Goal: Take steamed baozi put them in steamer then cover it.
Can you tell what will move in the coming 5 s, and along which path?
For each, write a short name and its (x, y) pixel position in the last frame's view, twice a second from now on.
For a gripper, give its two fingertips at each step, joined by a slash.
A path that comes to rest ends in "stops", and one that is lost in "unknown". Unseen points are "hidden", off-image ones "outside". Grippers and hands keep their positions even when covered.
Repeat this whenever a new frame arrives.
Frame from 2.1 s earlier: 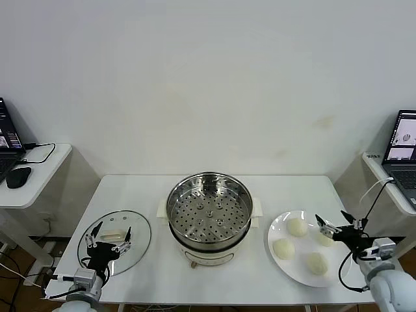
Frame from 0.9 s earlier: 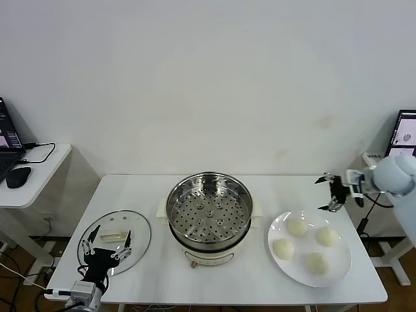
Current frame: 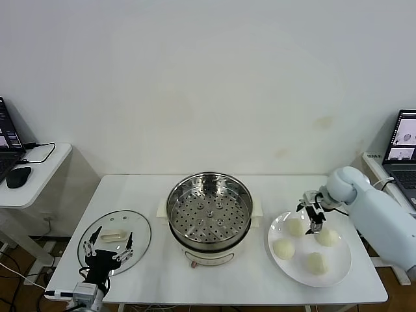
white steamed baozi: (297, 227) (297, 227) (296, 226) (295, 220) (286, 198) (257, 183) (227, 167) (218, 172) (213, 182) (208, 190) (204, 192)
robot's left gripper: (102, 228)/(132, 233) (103, 229)/(133, 234) (104, 229)/(134, 234) (106, 229)/(136, 235) (109, 230)/(138, 237) (103, 231)/(133, 237) (101, 235)/(131, 241) (99, 237)/(129, 243) (99, 237)/(129, 243) (100, 239)/(130, 245) (101, 240)/(130, 245)
robot's right gripper: (299, 215)/(306, 236) (297, 218)/(304, 240) (297, 220)/(302, 239) (298, 218)/(302, 233) (284, 181)/(288, 197) (241, 153)/(249, 168) (217, 161)/(233, 170) (205, 176)/(223, 180) (202, 186)/(219, 189) (201, 191)/(218, 194) (195, 192)/(217, 196)

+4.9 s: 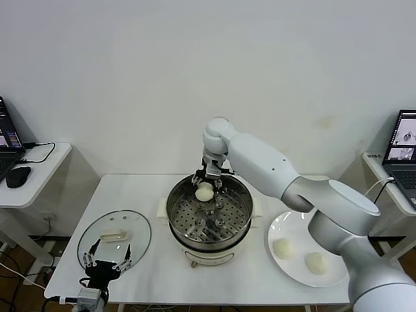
white steamed baozi: (283, 248) (283, 248) (283, 248) (283, 248) (283, 248) (283, 248) (283, 248) (283, 248) (283, 248) (283, 248) (272, 213)
robot's left gripper: (101, 240)/(130, 245) (102, 240)/(131, 245) (104, 237)/(134, 243) (107, 237)/(137, 244) (108, 237)/(138, 244) (108, 239)/(137, 246) (109, 240)/(138, 247) (109, 242)/(138, 249) (110, 243)/(138, 250) (111, 243)/(139, 250) (114, 241)/(142, 248)
robot's right gripper: (197, 192)/(216, 196) (196, 185)/(219, 191) (216, 161)/(234, 180) (270, 170)/(280, 194) (285, 199)/(292, 223) (286, 220)/(292, 244) (285, 234)/(292, 258) (285, 239)/(291, 263) (282, 239)/(288, 263) (285, 242)/(288, 258) (286, 218)/(290, 233)

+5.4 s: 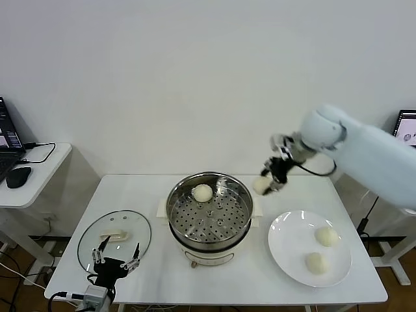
white steamed baozi: (263, 185) (231, 190) (199, 194) (186, 202) (185, 210) (186, 214) stops
robot's left gripper: (112, 237)/(140, 244) (108, 236)/(137, 243) (104, 234)/(134, 241) (105, 233)/(135, 240) (107, 234)/(136, 240) (108, 234)/(138, 240) (113, 235)/(141, 242) (113, 237)/(142, 244) (116, 240)/(144, 247) (117, 243)/(145, 250) (118, 244)/(145, 251)
robot's right gripper: (260, 180)/(263, 195) (212, 172)/(216, 187) (190, 185)/(194, 199) (186, 200)/(190, 214) (186, 205)/(190, 221) (190, 192)/(195, 214) (241, 181)/(248, 206) (292, 204)/(302, 230) (309, 231)/(319, 257) (317, 247)/(327, 273) (317, 252)/(325, 277)

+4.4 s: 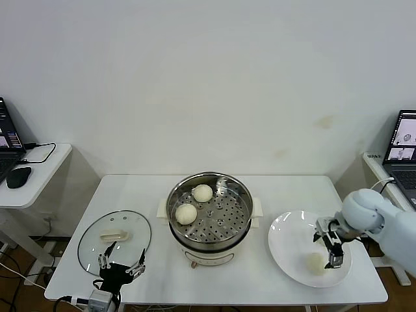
white steamed baozi: (317, 263) (317, 263) (318, 263) (316, 251) (314, 239) (282, 198) (236, 179) (216, 187) (212, 203) (209, 219) (207, 226)
robot's left gripper: (117, 242)/(145, 249) (118, 244)/(145, 251) (119, 245)/(146, 252) (120, 245)/(147, 252) (120, 242)/(148, 249) (115, 238)/(143, 244) (107, 236)/(136, 241) (105, 237)/(134, 241) stops
robot's right gripper: (317, 244)/(326, 270) (317, 252)/(326, 277) (317, 253)/(324, 278) (319, 256)/(324, 274) (318, 239)/(322, 255) (286, 190)/(290, 206) (231, 171)/(237, 180) (212, 189)/(221, 196) (211, 208)/(222, 211) (206, 219)/(217, 221) (202, 231)/(214, 232)

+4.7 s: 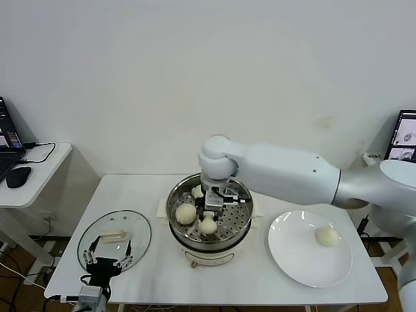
robot's left gripper: (101, 237)/(131, 241) (103, 237)/(132, 241) (105, 237)/(134, 242) (109, 236)/(137, 242) (112, 235)/(141, 240) (115, 239)/(143, 244) (115, 241)/(143, 247) (117, 241)/(144, 247) stops
robot's right gripper: (204, 224)/(215, 226) (200, 231)/(215, 233) (194, 220)/(221, 225) (228, 184)/(249, 203) (288, 178)/(298, 202) (311, 197)/(317, 220) (318, 216)/(324, 239) (324, 224)/(332, 247) (326, 227)/(335, 249) (327, 229)/(334, 249) (327, 228)/(332, 243)

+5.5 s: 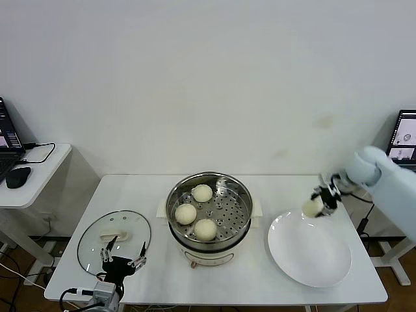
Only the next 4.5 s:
white steamed baozi: (313, 208) (271, 172) (232, 180) (227, 194) (228, 206) stops
robot's left gripper: (119, 238)/(146, 243) (113, 231)/(141, 237) (110, 227)/(138, 234) (111, 228)/(139, 235) (111, 229)/(140, 235) (110, 230)/(139, 236) (110, 230)/(139, 234) (110, 224)/(140, 227) (104, 217)/(134, 221) (104, 212)/(129, 224)
robot's right gripper: (314, 204)/(318, 220) (272, 168)/(277, 184) (235, 174)/(241, 190) (229, 189)/(234, 205) (230, 201)/(235, 216) (232, 191)/(238, 213) (243, 162)/(242, 187) (275, 140)/(258, 161) (319, 177)/(294, 182) (336, 210)/(310, 210)

